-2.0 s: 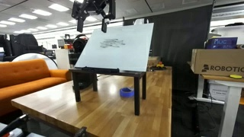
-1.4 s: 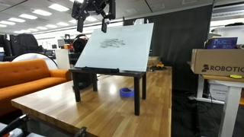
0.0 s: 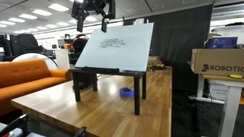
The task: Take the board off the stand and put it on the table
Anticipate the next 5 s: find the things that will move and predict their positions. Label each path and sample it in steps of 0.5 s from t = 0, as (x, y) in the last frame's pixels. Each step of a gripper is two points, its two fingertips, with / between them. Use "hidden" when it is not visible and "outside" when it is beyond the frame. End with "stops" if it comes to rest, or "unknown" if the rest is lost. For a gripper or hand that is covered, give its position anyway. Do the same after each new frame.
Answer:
black robot gripper: (80, 32)/(104, 32) (80, 32)/(104, 32) (80, 32)/(104, 32) (80, 32)/(104, 32) (80, 32)/(104, 32) (80, 31)/(104, 32) (82, 29)/(106, 30) (90, 24)/(112, 26) (98, 18)/(117, 21) (100, 8)/(118, 13) (112, 16)/(125, 22)

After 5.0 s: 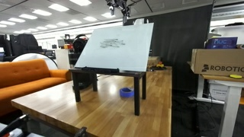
black robot gripper: (112, 16)/(125, 22) (114, 17)/(125, 25) (113, 12)/(122, 19) (115, 16)/(124, 22) (119, 21)/(126, 26) (122, 26)/(129, 31) (122, 29)/(128, 32) (122, 31)/(127, 33) (123, 33)/(125, 33) (122, 33)/(124, 33) (120, 30)/(122, 30)

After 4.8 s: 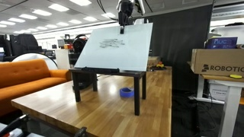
white glass board with scribble: (115, 48) (114, 44) (109, 39) (106, 37) (103, 37) (101, 37) (99, 37) (104, 30) (104, 26) (93, 21) (80, 14)
black board stand: (109, 57) (109, 57) (106, 58) (105, 58) (104, 58) (105, 58) (106, 58) stops
black robot gripper: (122, 33)/(124, 33) (117, 25)/(119, 24) (106, 14)/(108, 14) (102, 11)/(104, 11) (98, 10)/(101, 10) (96, 11)/(99, 11) (95, 13)/(97, 13) (98, 9)/(101, 9) (99, 6)/(101, 6) outside outside

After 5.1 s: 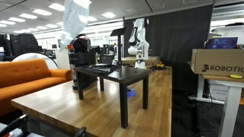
white glass board with scribble: (75, 11) (58, 14) (38, 22) (36, 39) (57, 56) (69, 62) (83, 64) (93, 69) (99, 78) (100, 80) (104, 79)
black robot gripper: outside outside outside outside (60, 12)/(63, 12) (64, 21)/(67, 21) (76, 30)/(79, 29) (87, 39)/(90, 39) (94, 48)/(97, 47) (96, 50)/(98, 50) (99, 51)/(101, 51)

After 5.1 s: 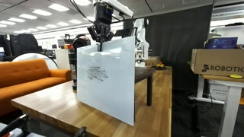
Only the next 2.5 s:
white glass board with scribble: (106, 79) (106, 80) (106, 82) (106, 83) (106, 87) (106, 88)
black robot gripper: (100, 51)/(102, 51) (100, 52)/(102, 52) (100, 54)/(103, 54) (101, 55)/(104, 54) (102, 54)/(110, 54) (102, 52)/(114, 52)

